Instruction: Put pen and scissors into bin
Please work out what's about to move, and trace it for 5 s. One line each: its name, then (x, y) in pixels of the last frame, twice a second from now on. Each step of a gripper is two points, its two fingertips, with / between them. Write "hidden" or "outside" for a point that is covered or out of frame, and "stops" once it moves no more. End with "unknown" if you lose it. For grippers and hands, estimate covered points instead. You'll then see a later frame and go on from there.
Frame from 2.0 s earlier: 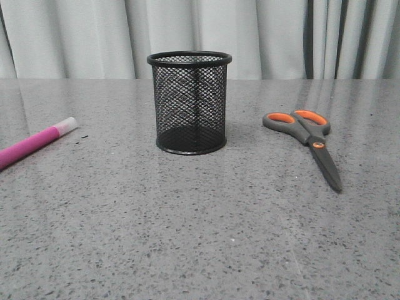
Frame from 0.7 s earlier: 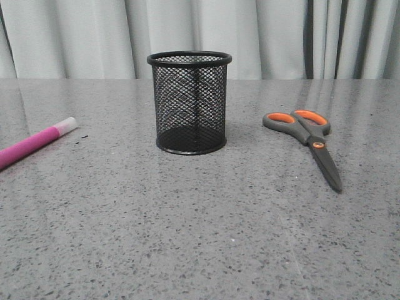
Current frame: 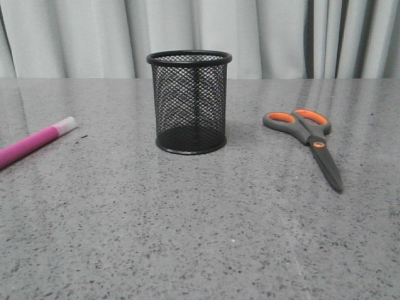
pink pen: (35, 143) (35, 143) (35, 143) (35, 143) (35, 143) (35, 143) (34, 142) (39, 138) (62, 2) (189, 19) (190, 46)
robot's left gripper: outside outside outside outside (5, 123)/(26, 124) (26, 128)/(45, 132) (29, 139)/(47, 144) (32, 142)/(37, 143) outside outside (214, 29)/(223, 29)

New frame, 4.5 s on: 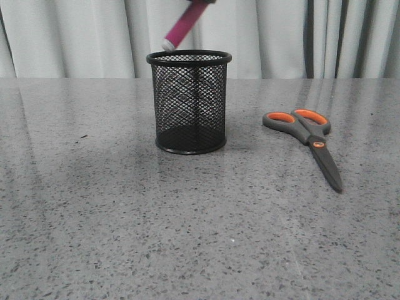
pink pen: (189, 19) (190, 46) (190, 73) (190, 89) stops
grey and orange scissors: (308, 136) (308, 136) (308, 136) (308, 136) (308, 136) (308, 136) (308, 136) (306, 134) (321, 69) (254, 9) (197, 16)
robot's left gripper: outside (214, 29)/(223, 29) outside outside outside stops
robot's right gripper: outside outside outside outside (344, 67)/(379, 73) (300, 132)/(335, 131) (293, 143)/(327, 142) (298, 139)/(315, 138) (311, 73)/(329, 73) outside outside

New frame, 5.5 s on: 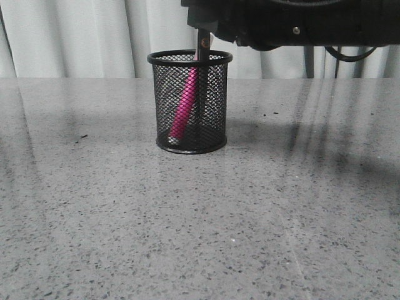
pink pen: (190, 89) (190, 89) (181, 89) stops
grey and orange scissors: (203, 47) (201, 56) (172, 51) (162, 58) stops
robot's right gripper: (195, 16)/(210, 19) (187, 24)/(205, 26) (184, 27)/(209, 30) outside outside outside stops

